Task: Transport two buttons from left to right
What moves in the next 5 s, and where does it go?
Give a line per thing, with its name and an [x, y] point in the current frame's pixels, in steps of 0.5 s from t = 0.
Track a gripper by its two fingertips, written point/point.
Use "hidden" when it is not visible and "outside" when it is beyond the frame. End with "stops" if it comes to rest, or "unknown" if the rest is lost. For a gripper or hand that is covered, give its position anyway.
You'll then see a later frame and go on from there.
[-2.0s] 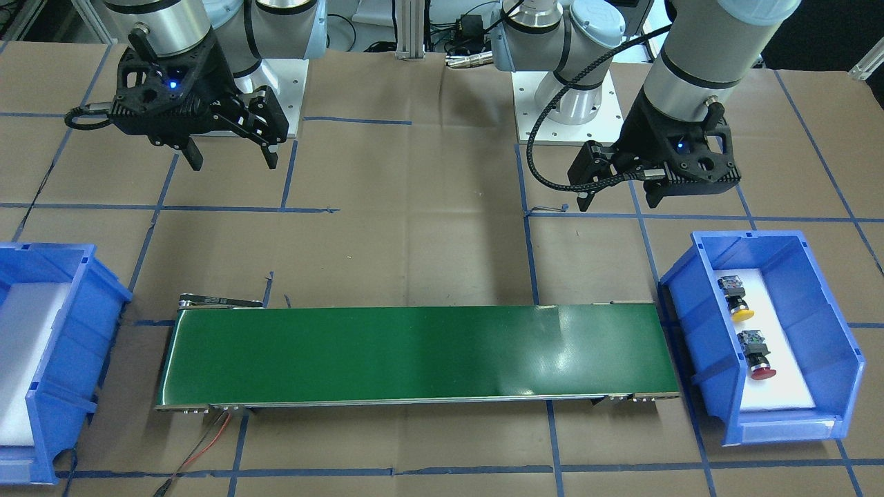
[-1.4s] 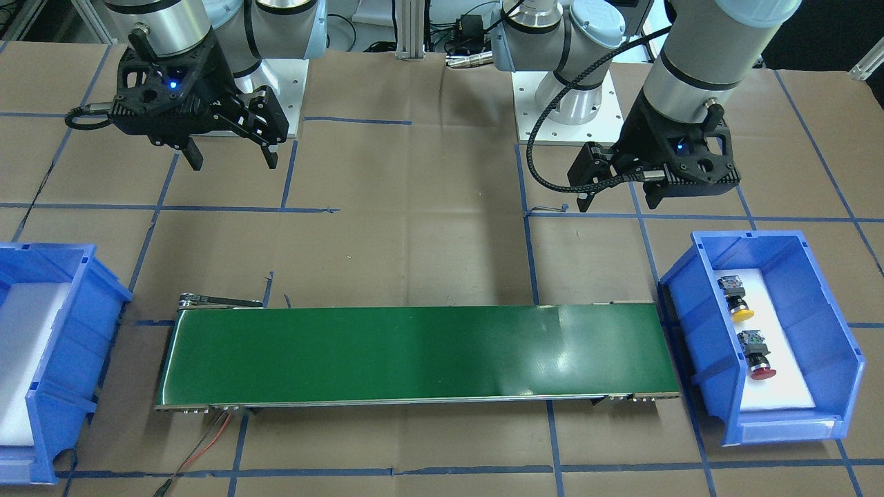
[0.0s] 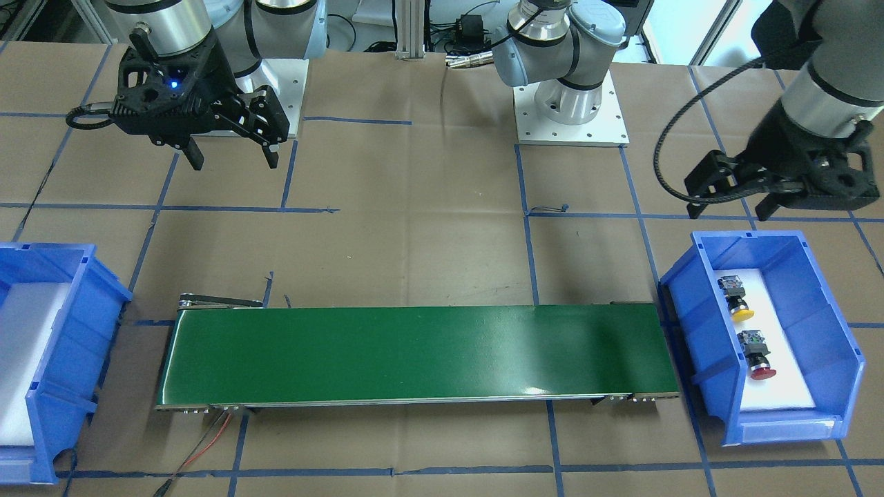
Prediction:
yellow push button: [735, 297] [735, 297] [735, 297] [735, 297] [735, 297] [735, 297] [738, 297] [743, 298] [788, 283] [834, 268] [756, 293]
robot's left gripper: [752, 216]/[689, 214] [826, 214]/[770, 213] [827, 238]/[773, 238] [789, 268]/[739, 268] [759, 289]/[713, 289] [751, 293]/[707, 294] [751, 295]/[708, 296] [745, 299]/[725, 299] [785, 292]/[763, 292] [831, 266]/[808, 266] [795, 283]/[768, 281]

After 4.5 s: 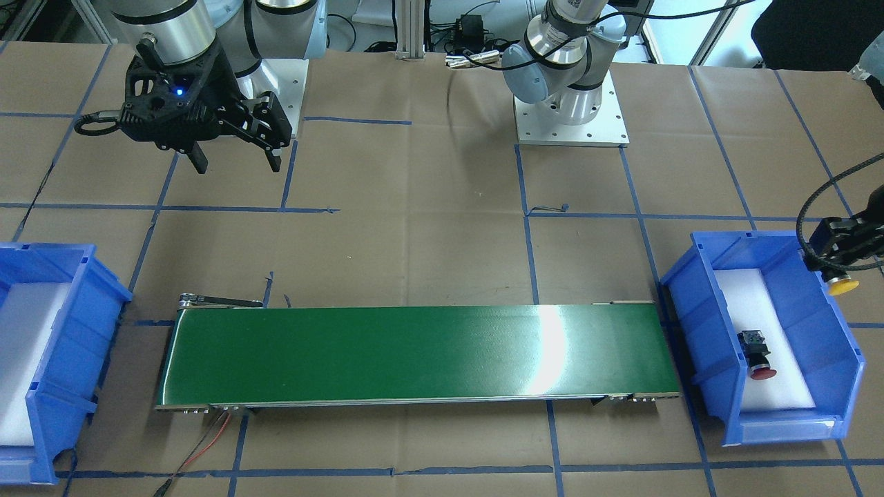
yellow push button: [834, 268] [756, 293] [678, 319] [628, 337] [611, 346] [594, 353] [580, 353] [565, 353] [552, 353] [538, 353] [525, 353]
robot's left gripper: [831, 266]/[808, 266] [794, 283]/[768, 281] [682, 308]/[656, 305] [628, 344]/[604, 341] [618, 349]/[593, 345] [650, 352]/[594, 346] [687, 322]/[622, 314] [726, 313]/[659, 305] [822, 308]/[758, 303] [857, 318]/[799, 313] [827, 343]/[772, 340]

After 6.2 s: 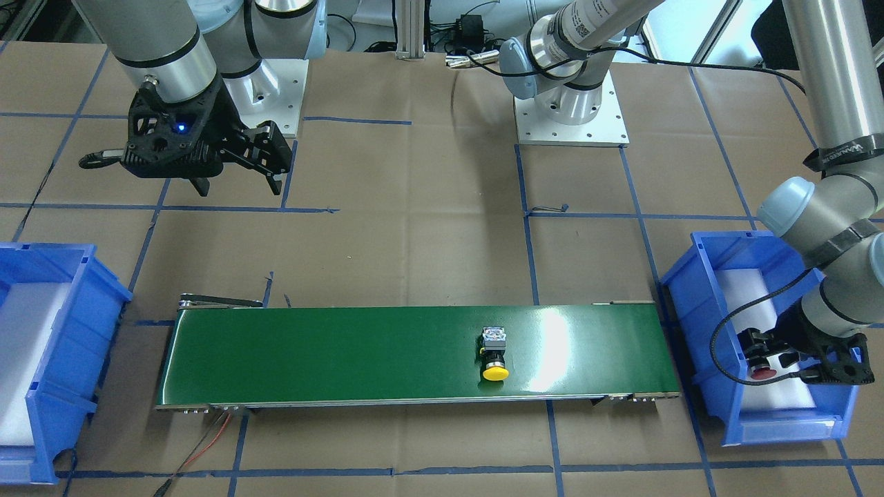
yellow push button: [493, 353] [480, 354] [466, 355] [452, 355] [437, 355] [422, 355] [407, 355] [392, 356] [376, 356] [361, 356] [345, 357]
red push button: [756, 353] [767, 350] [781, 346] [832, 320] [801, 324] [725, 333] [686, 336] [646, 339] [629, 340] [622, 341] [610, 341]
robot's left gripper: [782, 363]/[734, 362] [767, 362]/[746, 362] [790, 354]/[769, 354] [842, 329]/[818, 328] [823, 330]/[798, 330] [725, 341]/[698, 341] [675, 335]/[650, 334] [652, 340]/[629, 340] [639, 350]/[617, 350] [634, 347]/[613, 348] [656, 349]/[619, 351]
robot's right gripper: [276, 191]/[210, 192] [276, 212]/[209, 213] [278, 233]/[211, 234] [283, 265]/[217, 266] [298, 291]/[235, 294] [299, 307]/[237, 310] [300, 317]/[238, 320] [301, 324]/[240, 326] [302, 331]/[242, 334] [319, 333]/[261, 338] [331, 336]/[277, 342]

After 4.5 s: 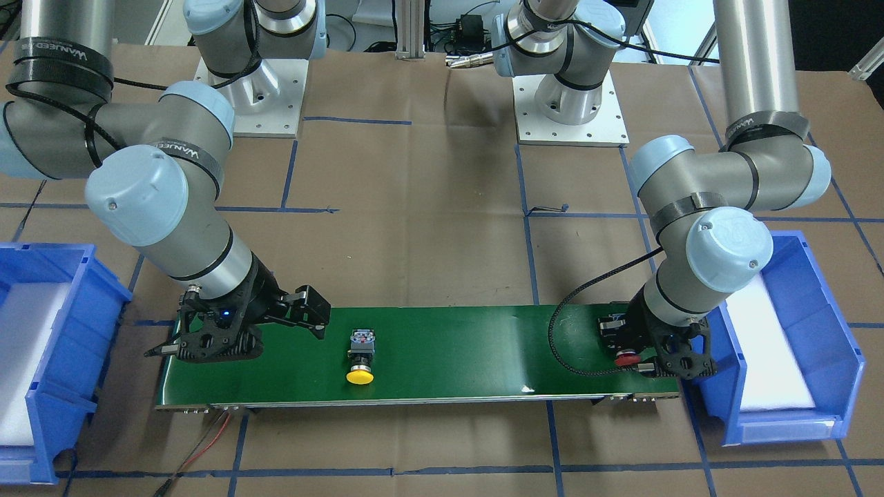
yellow push button: [360, 356] [345, 357] [330, 357] [315, 358] [300, 359] [280, 360] [241, 356] [202, 353] hidden hidden hidden
red push button: [622, 341] [610, 341] [598, 341] [585, 341] [570, 342] [556, 342] [543, 342] [529, 342] [517, 343] [504, 344] [491, 344]
robot's left gripper: [634, 347]/[613, 348] [657, 349]/[619, 351] [691, 308]/[630, 310] [671, 236]/[606, 239] [653, 220]/[590, 222] stops
robot's right gripper: [319, 333]/[261, 338] [332, 336]/[277, 342] [325, 346]/[270, 349] [321, 350]/[267, 352] [312, 353]/[257, 353] [306, 353]/[252, 353] [292, 354]/[254, 353] [243, 352]/[215, 353] [81, 322]/[48, 322] outside [7, 299]/outside

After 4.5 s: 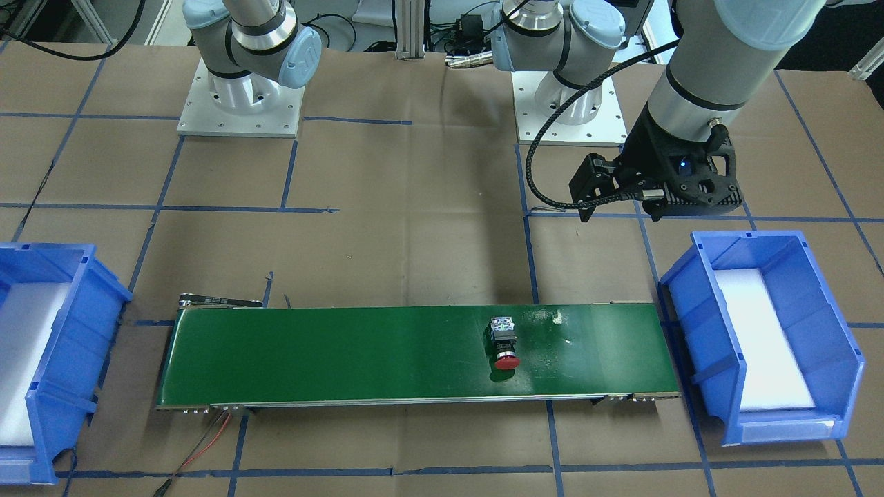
red push button: [504, 344] [491, 344] [478, 344] [464, 344] [450, 344] [436, 344] [422, 344] [409, 345] [395, 345] [381, 345] [366, 345]
robot's right gripper: outside [7, 299]/outside [50, 316]/[24, 316] [60, 319]/[35, 319] [60, 318]/[24, 318] [45, 319]/outside [3, 306]/outside [39, 310]/outside [182, 298]/[103, 300] [251, 296]/[180, 295] [270, 305]/[203, 307]

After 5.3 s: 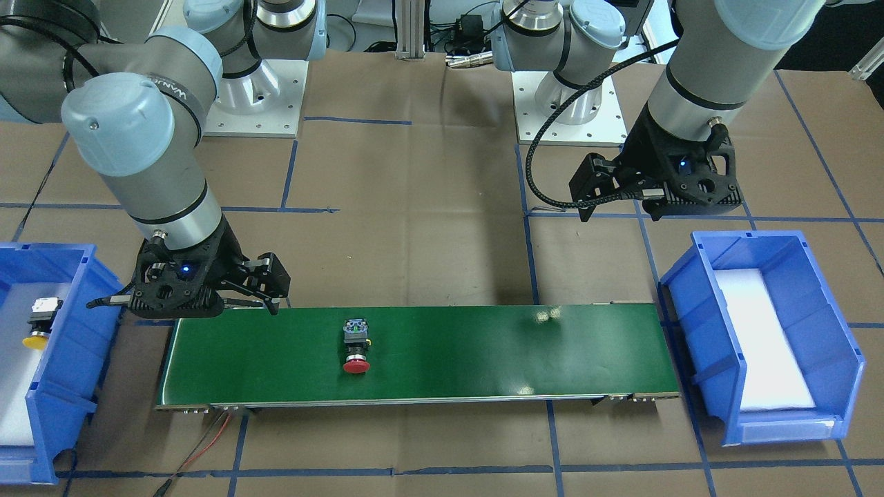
red push button: [356, 345] [341, 346] [326, 346] [312, 347] [301, 348] [289, 349] [242, 342] [135, 321] hidden hidden hidden
robot's right gripper: [273, 309]/[209, 310] [280, 320]/[219, 320] [290, 334]/[231, 332] [297, 339]/[239, 337] [312, 345]/[256, 344] [313, 350]/[262, 348] [282, 351]/[255, 350] [166, 328]/[136, 325] outside outside [7, 382]/outside

